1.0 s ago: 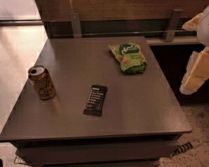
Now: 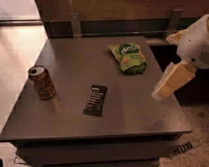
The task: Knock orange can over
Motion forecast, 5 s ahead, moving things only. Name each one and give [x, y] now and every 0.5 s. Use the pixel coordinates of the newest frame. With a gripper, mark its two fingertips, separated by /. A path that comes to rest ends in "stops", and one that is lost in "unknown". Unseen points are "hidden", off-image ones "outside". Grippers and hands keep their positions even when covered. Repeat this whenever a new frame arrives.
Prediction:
robot gripper: [154, 96]/[167, 39] [134, 94]/[150, 40] [114, 92]/[133, 42] [97, 90]/[119, 43] [87, 89]/[109, 44] [77, 88]/[100, 44] [63, 92]/[85, 49] [50, 96]/[74, 54] [39, 99]/[64, 58] [32, 101]/[56, 61] [28, 99]/[50, 63]

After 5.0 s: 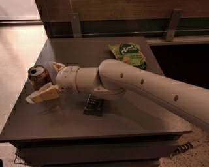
orange LaCroix can: [42, 83] [41, 83] [40, 84] [39, 85] [40, 82] [43, 77] [46, 71] [56, 72] [60, 78] [55, 82] [53, 84]
robot gripper: [28, 99]/[50, 63] [28, 90]/[41, 69] [28, 87]/[37, 71] [27, 87]/[36, 71] [29, 85]/[37, 69] [32, 81]/[40, 66] [36, 77]/[42, 62] [47, 77]/[52, 64] [50, 83]/[55, 69] [45, 91]/[50, 76] [43, 94]/[48, 78]

